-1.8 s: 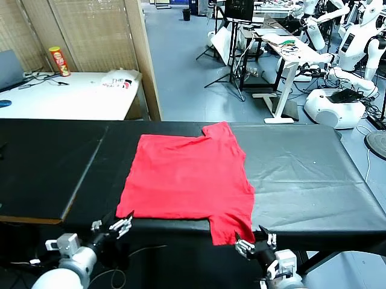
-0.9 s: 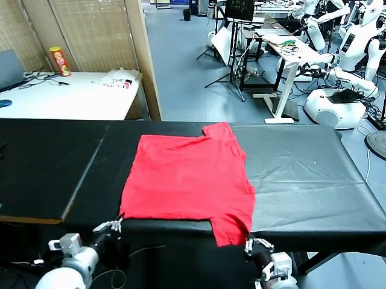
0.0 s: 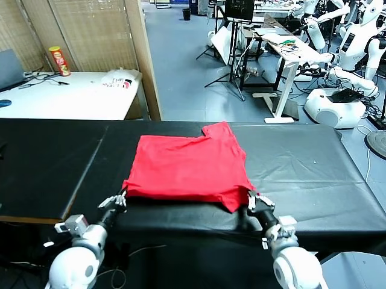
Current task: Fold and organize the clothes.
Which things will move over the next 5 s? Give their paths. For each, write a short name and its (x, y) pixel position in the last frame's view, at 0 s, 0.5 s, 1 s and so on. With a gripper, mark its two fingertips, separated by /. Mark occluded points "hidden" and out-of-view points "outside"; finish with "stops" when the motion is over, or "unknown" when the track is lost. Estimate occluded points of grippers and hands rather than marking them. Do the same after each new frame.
red T-shirt: (192, 169) (192, 166) (192, 166) (192, 166) (192, 166) (194, 176) (195, 186) stops
robot's left gripper: (127, 187)/(129, 186) (130, 178)/(132, 178) (127, 176)/(140, 174) (124, 187)/(145, 186) (131, 191)/(136, 191) (134, 197)/(136, 197) (125, 207)/(128, 207) (109, 203)/(133, 205) (119, 164)/(141, 164) (132, 151)/(151, 151) (134, 150)/(151, 150)
robot's right gripper: (245, 177)/(243, 177) (242, 173)/(240, 174) (255, 175)/(235, 181) (257, 190)/(241, 193) (249, 196)/(247, 196) (261, 209)/(259, 209) (260, 222)/(251, 224) (266, 190)/(241, 195) (258, 150)/(237, 153) (250, 140)/(231, 141) (245, 144)/(228, 145)

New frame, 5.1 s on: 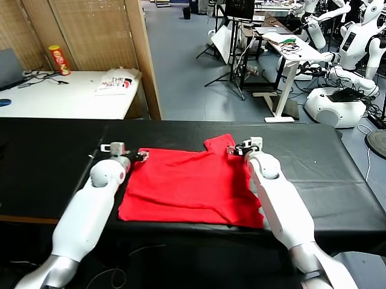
red T-shirt: (195, 187) (194, 187) (192, 186) (190, 187) (190, 192) (189, 197) stops
robot's left gripper: (136, 151)/(151, 151) (144, 151)/(146, 151) (138, 147)/(140, 147) (128, 159)/(130, 160) (123, 174)/(125, 175) (124, 189)/(125, 190) (112, 188)/(133, 191) (114, 173)/(135, 173) (122, 179)/(142, 179) (133, 177)/(135, 177) (125, 174)/(134, 174)
robot's right gripper: (243, 145)/(228, 146) (231, 144)/(230, 144) (237, 142)/(236, 142) (245, 164)/(244, 164) (246, 183)/(244, 183) (246, 187)/(244, 187) (261, 173)/(239, 180) (255, 166)/(234, 170) (249, 171)/(231, 174) (241, 175)/(239, 175) (249, 175)/(235, 176)

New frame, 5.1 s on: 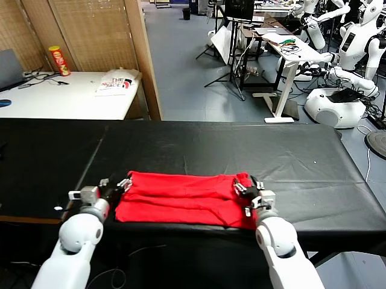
red T-shirt: (188, 199) (188, 199) (189, 199) (190, 199) (154, 195) (143, 193) (154, 192) (163, 192) stops
robot's left gripper: (119, 173)/(134, 174) (107, 185)/(127, 180) (115, 196)/(135, 192) (128, 196)/(137, 195) (111, 186)/(114, 186) (83, 177)/(85, 177) (144, 178)/(147, 178) (167, 181)/(170, 181) (176, 183)/(178, 183) (167, 173)/(188, 171) (134, 176)/(157, 176)
robot's right gripper: (254, 175)/(235, 176) (263, 173)/(240, 174) (264, 172)/(241, 174) (261, 172)/(238, 173) (263, 172)/(240, 173) (263, 174)/(240, 175) (268, 178)/(244, 178) (267, 178)/(243, 178) (261, 177)/(238, 178) (228, 173)/(206, 178) (193, 173)/(173, 183)

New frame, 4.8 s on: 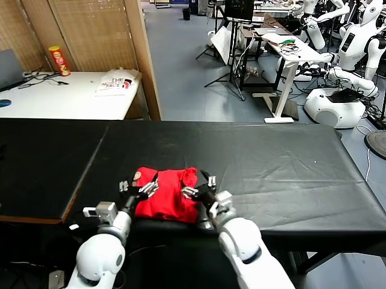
red T-shirt: (163, 194) (163, 194) (163, 194) (163, 194) (147, 190) (132, 186) (96, 178) (111, 177) (133, 184) (146, 189) (150, 188)
robot's left gripper: (140, 170)/(163, 170) (132, 178)/(154, 179) (124, 186)/(144, 183) (129, 192)/(142, 182) (138, 191)/(141, 188) (122, 180)/(124, 179) (66, 155)/(69, 156) (109, 162)/(112, 162) (167, 173)/(178, 176) (160, 166)/(185, 172) (143, 168)/(169, 174)
robot's right gripper: (201, 171)/(180, 179) (203, 171)/(183, 182) (212, 171)/(191, 179) (219, 164)/(196, 170) (219, 163)/(197, 169) (224, 165)/(200, 170) (224, 165)/(201, 170) (226, 169)/(202, 174) (216, 177)/(194, 183) (196, 187)/(175, 189) (182, 179)/(173, 180)

